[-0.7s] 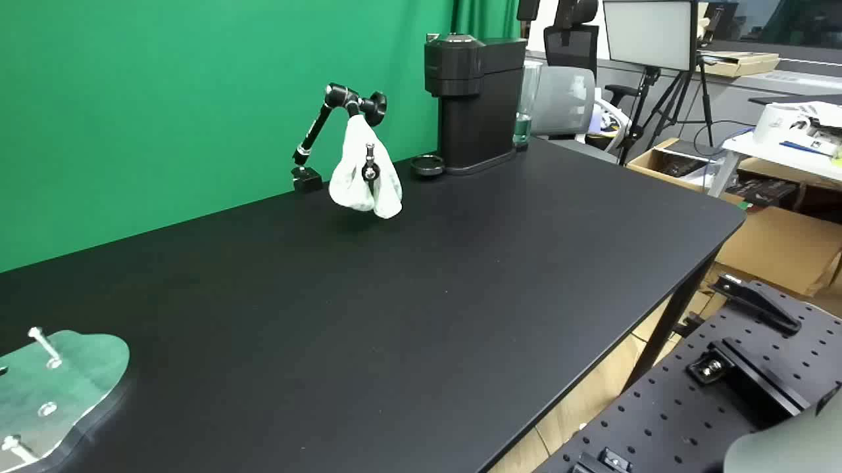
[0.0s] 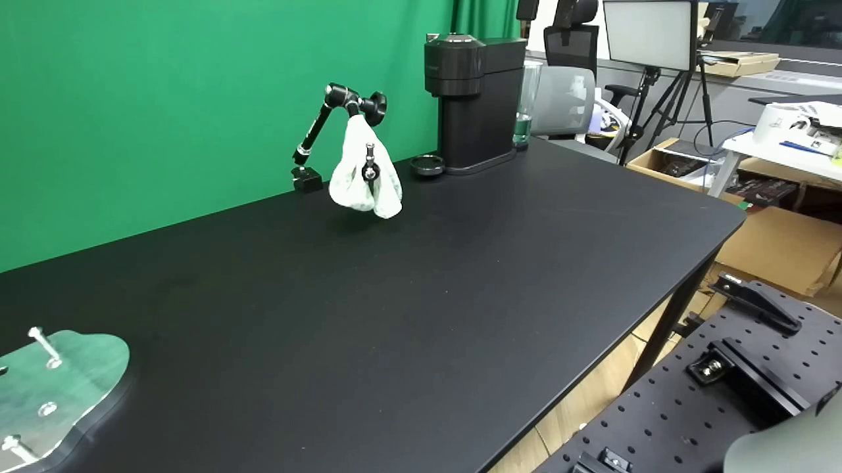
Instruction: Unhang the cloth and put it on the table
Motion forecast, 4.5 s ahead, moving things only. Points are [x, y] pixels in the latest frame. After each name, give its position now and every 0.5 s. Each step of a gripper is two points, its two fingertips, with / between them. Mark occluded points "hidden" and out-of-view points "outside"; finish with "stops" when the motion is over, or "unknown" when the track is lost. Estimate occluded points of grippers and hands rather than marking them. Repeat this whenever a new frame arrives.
white cloth: [364, 172] [364, 172] [364, 172] [364, 172] [364, 172] [365, 171] [385, 177] [422, 190] [459, 204] [480, 226]
black robot gripper: [522, 38]/[528, 37] [501, 82]/[507, 78] [473, 125]/[479, 119] [400, 167]/[405, 164] [377, 181]/[383, 181] [379, 181]/[385, 182] [406, 180]/[412, 181] [451, 182]/[457, 181] [495, 183]/[501, 182] [511, 205]/[526, 198]

